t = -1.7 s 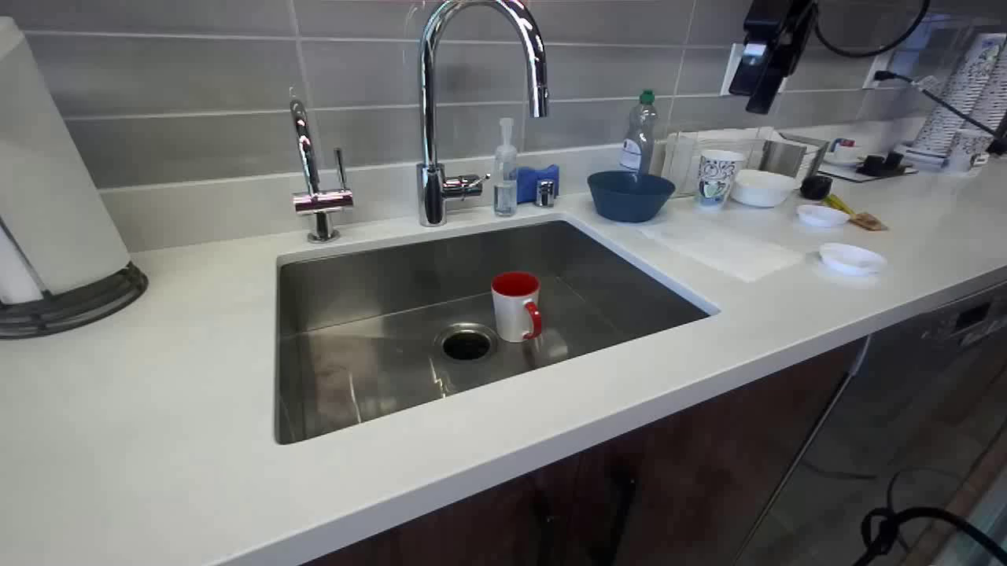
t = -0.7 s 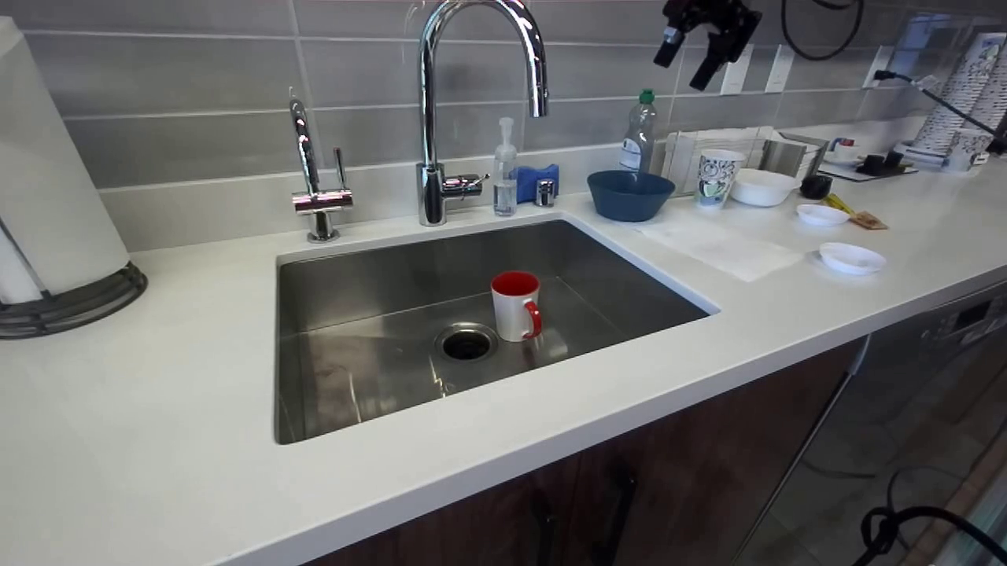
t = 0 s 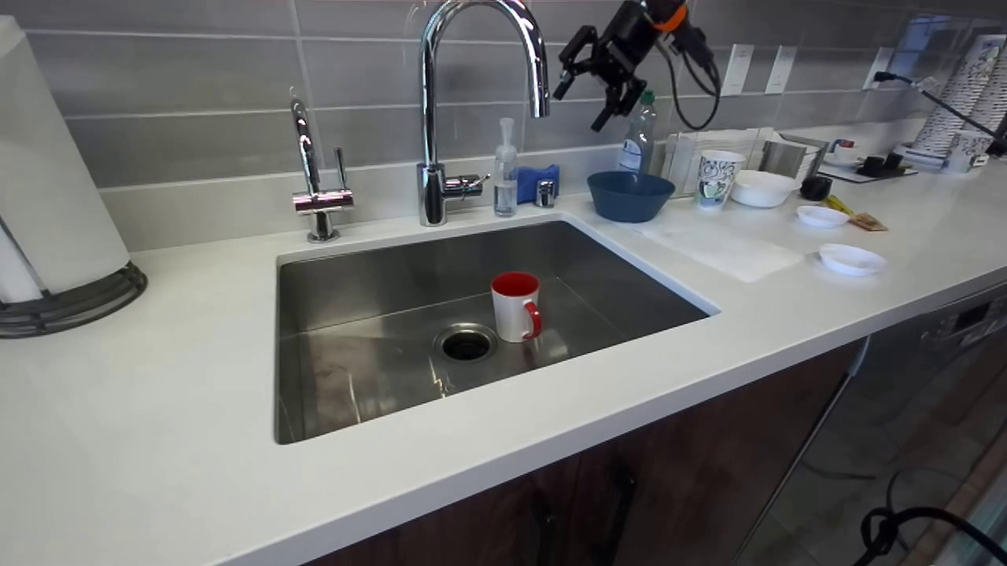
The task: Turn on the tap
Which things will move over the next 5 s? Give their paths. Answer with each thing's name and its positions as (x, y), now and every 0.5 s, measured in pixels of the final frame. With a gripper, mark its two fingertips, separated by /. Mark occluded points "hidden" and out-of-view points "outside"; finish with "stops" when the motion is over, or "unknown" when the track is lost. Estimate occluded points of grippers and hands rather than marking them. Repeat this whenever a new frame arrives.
gripper: (595, 129)/(559, 101) (571, 152)/(536, 124) (566, 162)/(531, 136) (544, 188)/(509, 164) (529, 191)/(494, 166) (520, 197)/(486, 172) (517, 201)/(483, 176) (520, 195)/(487, 170) (530, 189)/(497, 161) (525, 203)/(492, 174) (516, 206)/(487, 180)

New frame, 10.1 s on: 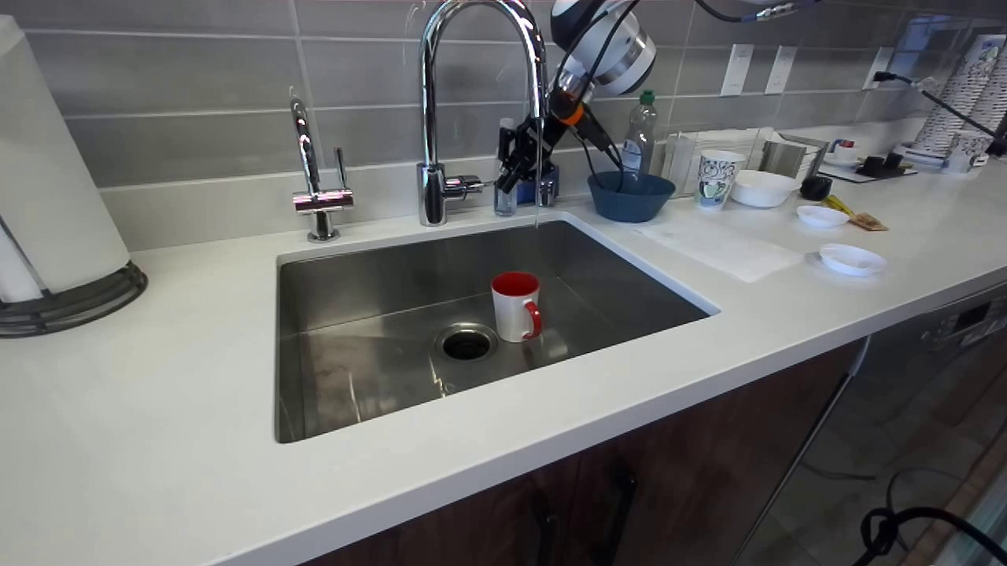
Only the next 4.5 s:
gripper: (506, 193)/(500, 189) (493, 192)/(493, 192) (489, 194)/(488, 194) (488, 195)/(488, 194) (497, 182)/(497, 182) (533, 171)/(533, 170) (571, 135)/(570, 135) (593, 68)/(591, 67) outside outside

